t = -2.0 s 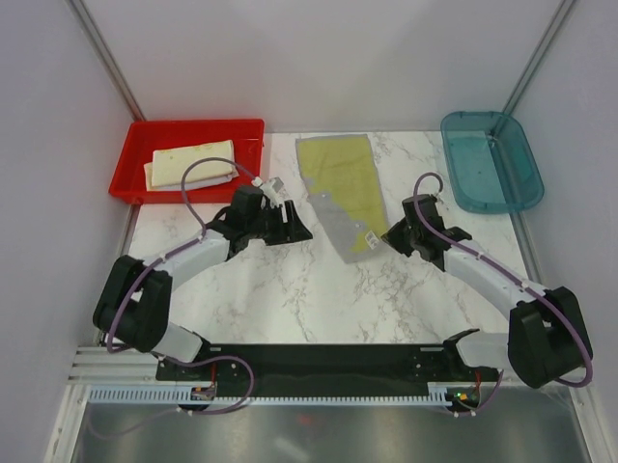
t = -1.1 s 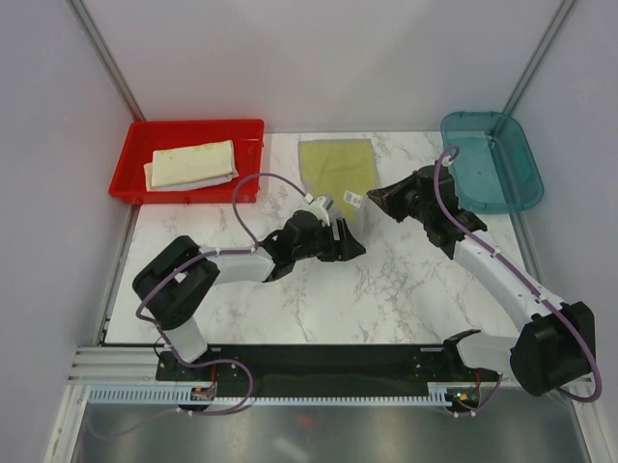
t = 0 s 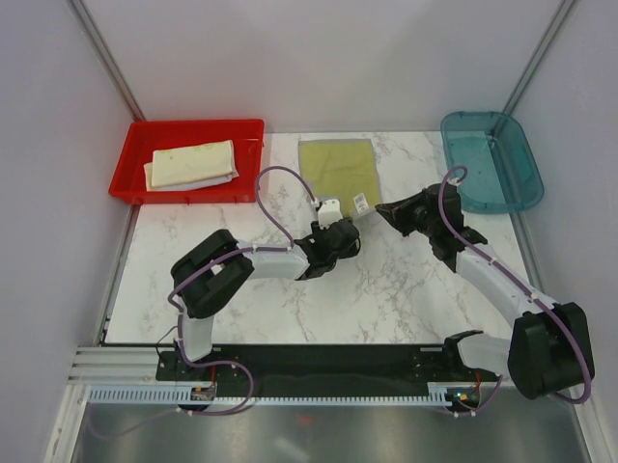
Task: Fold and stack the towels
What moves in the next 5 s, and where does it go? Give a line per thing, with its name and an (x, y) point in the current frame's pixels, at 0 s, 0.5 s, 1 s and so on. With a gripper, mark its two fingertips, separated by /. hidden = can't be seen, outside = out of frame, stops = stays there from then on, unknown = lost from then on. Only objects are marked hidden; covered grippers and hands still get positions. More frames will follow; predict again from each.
yellow and grey towel: (341, 181) (342, 182) (344, 190) (348, 215) (352, 234) stops
robot's left gripper: (334, 242)/(353, 240) (347, 241)/(359, 240) (339, 241)/(339, 241) (326, 286)/(329, 289) (296, 210)/(313, 213) (295, 168)/(311, 167) (289, 174)/(303, 173) (294, 174)/(306, 172) (304, 173)/(305, 173) stops
robot's right gripper: (378, 208)/(378, 208) (387, 206)/(387, 206) (401, 216)/(401, 216) (402, 275)/(402, 275) (400, 253)/(411, 260) (381, 167)/(390, 169) (369, 156)/(376, 159) stops

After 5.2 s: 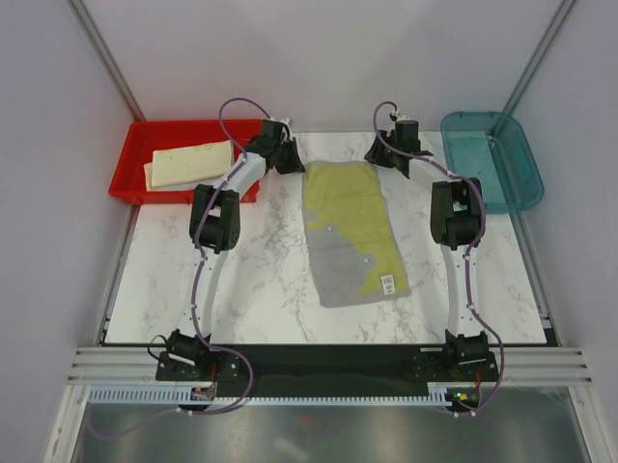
yellow and grey towel: (352, 234) (352, 234) (352, 233) (351, 227) (352, 228) (354, 235) (356, 249) (356, 253) (357, 255) stops
robot's left gripper: (304, 170)/(304, 170) (305, 170)/(305, 170) (306, 168)/(306, 168) (307, 156)/(307, 156) (311, 157)/(311, 157) (322, 193)/(322, 193) (322, 233)/(322, 233) (316, 244)/(316, 244) (315, 268)/(315, 268) (313, 280)/(313, 280) (312, 286)/(312, 286)
robot's right gripper: (367, 158)/(375, 160) (370, 161)/(379, 163) (369, 163)/(375, 164) (372, 155)/(372, 155) (387, 148)/(387, 148) (390, 180)/(390, 180) (398, 213)/(398, 213) (398, 238)/(398, 238) (394, 258)/(394, 258) (397, 253)/(397, 253) (403, 250)/(403, 250)

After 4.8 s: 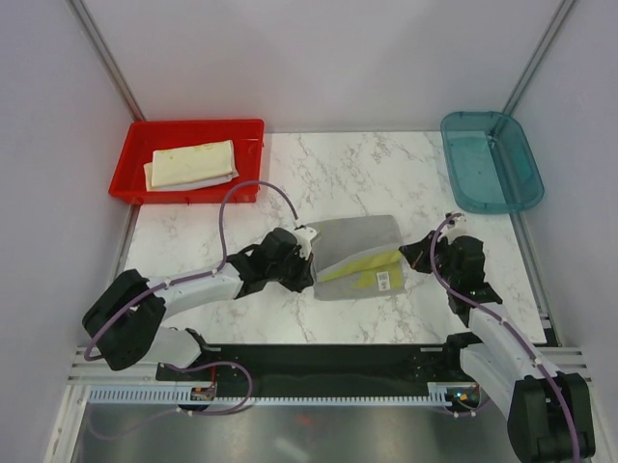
robot's left gripper: (313, 282)/(313, 282) (309, 293)/(309, 293) (317, 279)/(328, 282) (321, 286)/(329, 287) (322, 283)/(334, 285) (324, 280)/(333, 287) (325, 288)/(334, 297) (326, 292)/(331, 299) (328, 294)/(328, 294) stops
robot's right gripper: (401, 248)/(401, 248) (399, 262)/(404, 264) (412, 252)/(425, 259) (410, 266)/(413, 268) (404, 282)/(404, 282) (401, 292)/(401, 292) stops

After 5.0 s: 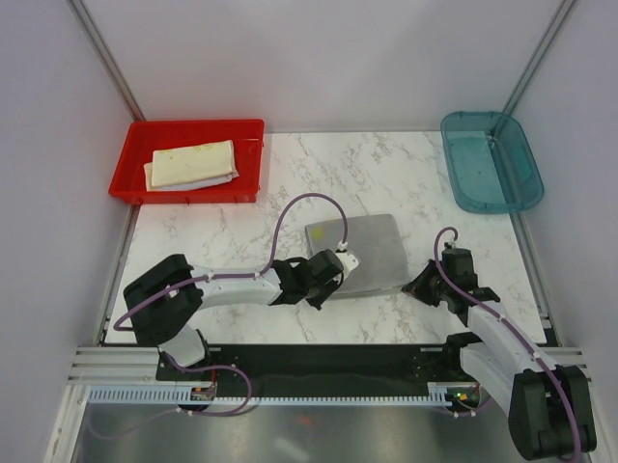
robot's left gripper: (323, 294)/(325, 295) (323, 294)/(323, 294) (324, 299)/(325, 300) (314, 244)/(325, 251) (305, 228)/(315, 231) (306, 227)/(306, 227) (302, 214)/(311, 218) (314, 242)/(320, 244) (306, 244)/(312, 245) (301, 231)/(311, 233) (304, 215)/(314, 219)
robot's right gripper: (403, 289)/(403, 289) (405, 288)/(405, 288) (407, 287)/(407, 287) (409, 274)/(410, 275) (405, 277)/(406, 277) (400, 273)/(405, 277) (389, 205)/(397, 208) (378, 211)/(381, 212) (377, 218)/(383, 221) (386, 211)/(397, 215) (393, 214)/(401, 217)

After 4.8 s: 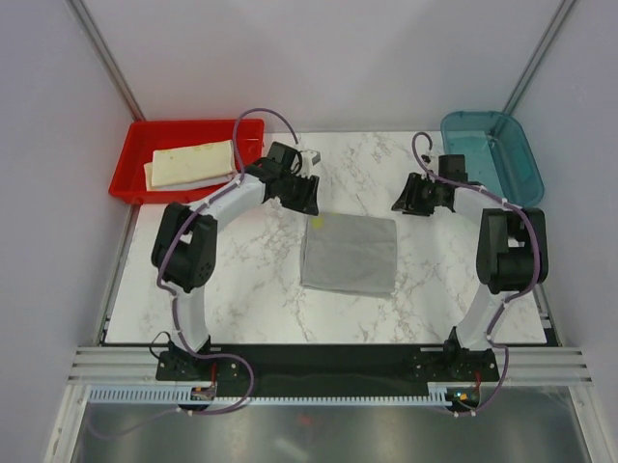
yellow and grey towel: (350, 255) (350, 255) (350, 255) (355, 237) (355, 208) (351, 220) (349, 251) (347, 245) (345, 239) stops
robot's left gripper: (306, 211)/(317, 214) (304, 214)/(314, 218) (306, 213)/(315, 217) (317, 213)/(317, 213) (312, 163)/(312, 163) (299, 205)/(299, 205) (313, 211)/(313, 211) (297, 178)/(309, 181) (313, 233)/(323, 236) (306, 266)/(316, 267) (299, 259)/(310, 260)
robot's right gripper: (393, 209)/(403, 212) (386, 215)/(393, 217) (386, 219)/(392, 221) (390, 220)/(390, 220) (404, 142)/(404, 142) (404, 200)/(404, 200) (376, 211)/(376, 211) (370, 171)/(383, 173) (373, 227)/(379, 228) (373, 267)/(379, 268) (375, 263)/(381, 265)

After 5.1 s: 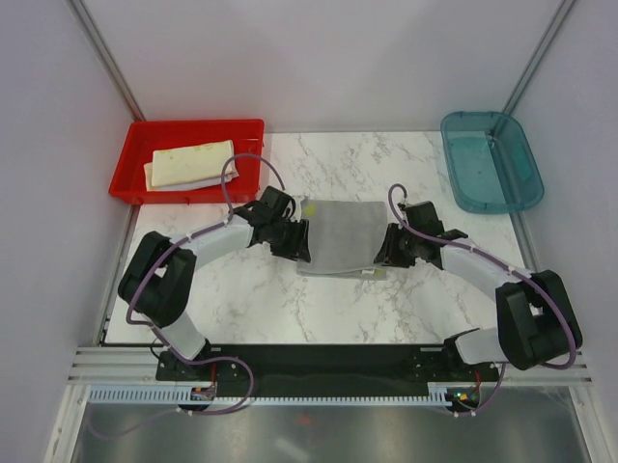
robot's left gripper: (298, 258)/(309, 260) (295, 269)/(306, 270) (295, 268)/(307, 270) (300, 261)/(311, 263) (306, 268)/(316, 269) (308, 267)/(317, 268) (308, 268)/(317, 268) (299, 265)/(310, 265) (316, 207)/(326, 208) (308, 207)/(318, 207) (304, 193)/(315, 195)
robot's right gripper: (375, 261)/(381, 263) (378, 268)/(388, 271) (379, 266)/(390, 272) (378, 265)/(387, 272) (382, 260)/(382, 260) (376, 236)/(376, 236) (387, 272)/(387, 272) (389, 267)/(396, 271) (376, 223)/(381, 225) (375, 218)/(380, 220) (378, 203)/(387, 204)

